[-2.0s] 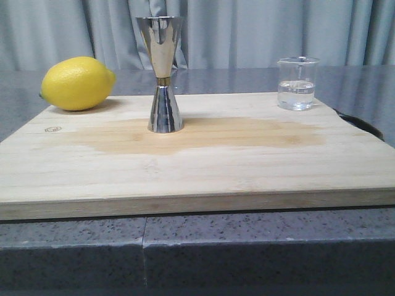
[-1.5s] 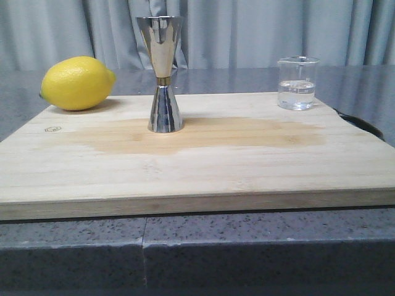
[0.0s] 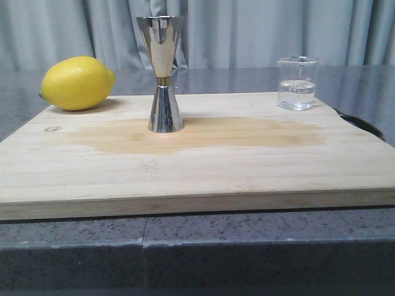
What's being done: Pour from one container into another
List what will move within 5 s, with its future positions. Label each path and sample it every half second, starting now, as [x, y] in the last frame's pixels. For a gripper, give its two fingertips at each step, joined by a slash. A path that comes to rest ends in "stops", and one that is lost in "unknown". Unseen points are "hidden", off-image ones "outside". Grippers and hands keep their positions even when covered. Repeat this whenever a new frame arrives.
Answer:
robot's left gripper: outside outside outside outside outside outside [69, 33]/[75, 27] [132, 75]/[140, 78] [178, 76]/[188, 81] [191, 83]/[198, 86] [196, 70]/[201, 71]

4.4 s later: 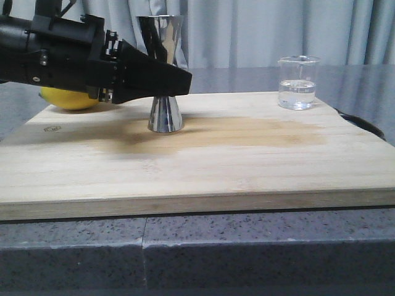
steel double-cone jigger: [163, 75] [165, 73] [165, 71] [163, 47] [162, 42] stops
robot's left gripper: [191, 83]/[199, 86] [195, 72]/[200, 74] [196, 70]/[201, 71] [194, 34]/[199, 33] stops
robot's right gripper: outside outside outside outside [342, 6]/outside [311, 47]/[371, 34] [294, 77]/[345, 73] [273, 91]/[315, 81] [277, 96]/[300, 89] [289, 69]/[314, 62] outside

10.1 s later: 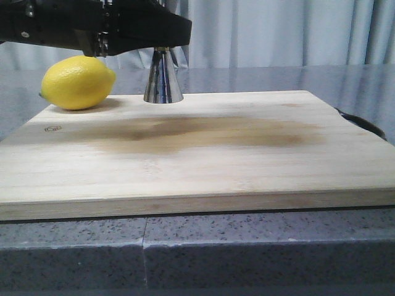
steel double-cone jigger: [162, 43] [162, 43] [162, 43] [162, 43] [162, 43] [162, 43] [162, 43] [162, 43] [162, 43] [163, 47] [164, 57]
small clear glass beaker: hidden hidden hidden [300, 39] [290, 78] [288, 83] stops
robot's left gripper: [195, 34]/[199, 33] [195, 34]/[199, 33] [195, 34]/[199, 33] [195, 34]/[199, 33] [195, 34]/[199, 34] [195, 34]/[199, 34] [195, 34]/[199, 34] [195, 34]/[199, 34] [195, 34]/[199, 34] [195, 34]/[199, 34] [197, 63]/[201, 64]
robot's right gripper: outside outside outside [284, 48]/[312, 41] [270, 88]/[295, 82] [266, 93]/[291, 84] [262, 85]/[301, 74] [321, 83]/[370, 74] [382, 58]/outside [386, 66]/outside [385, 64]/outside

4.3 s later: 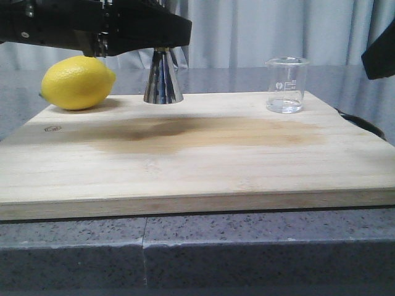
steel double-cone jigger: [162, 43] [164, 53] [165, 63] [165, 65] [165, 65] [164, 69] [162, 74] stops
robot's left gripper: [195, 34]/[199, 34] [195, 39]/[200, 39] [198, 61]/[202, 64] [198, 61]/[202, 64] [198, 61]/[202, 64] [196, 65]/[200, 68] [198, 72]/[202, 75] [179, 66]/[191, 72] [93, 27]/[105, 30] outside outside
robot's right gripper: [386, 66]/outside [386, 66]/outside [384, 61]/outside [381, 54]/outside [381, 53]/outside [380, 52]/outside [379, 47]/outside [386, 53]/outside outside outside outside

